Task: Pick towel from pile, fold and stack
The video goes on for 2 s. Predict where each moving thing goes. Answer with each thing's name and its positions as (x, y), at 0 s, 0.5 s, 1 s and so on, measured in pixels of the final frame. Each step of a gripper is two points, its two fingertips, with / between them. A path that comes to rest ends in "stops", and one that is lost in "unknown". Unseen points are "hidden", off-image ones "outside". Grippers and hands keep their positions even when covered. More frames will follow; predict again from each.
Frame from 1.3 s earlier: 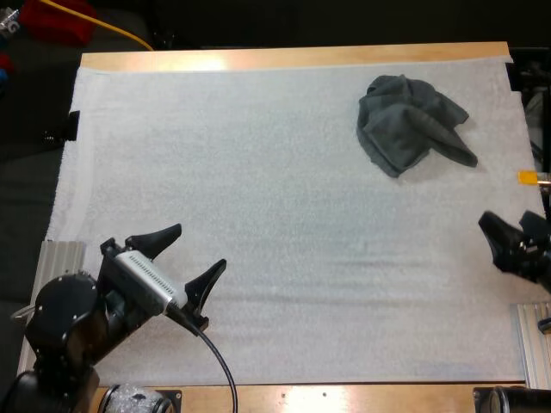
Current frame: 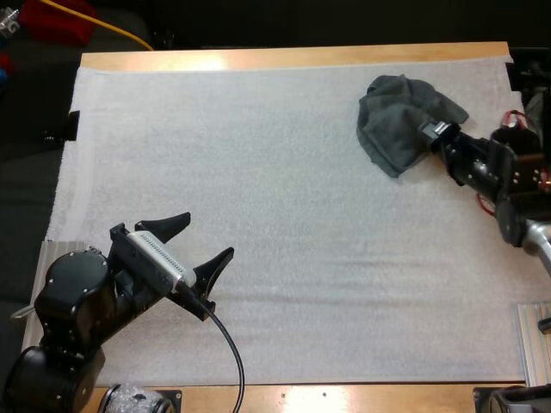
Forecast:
dark gray towel: (408, 123) (408, 123) (407, 123) (413, 125) (420, 127)
robot's right gripper: (425, 130)/(452, 145) (421, 115)/(446, 134) (426, 119)/(427, 120) (428, 84)/(429, 84) (447, 88)/(448, 88)

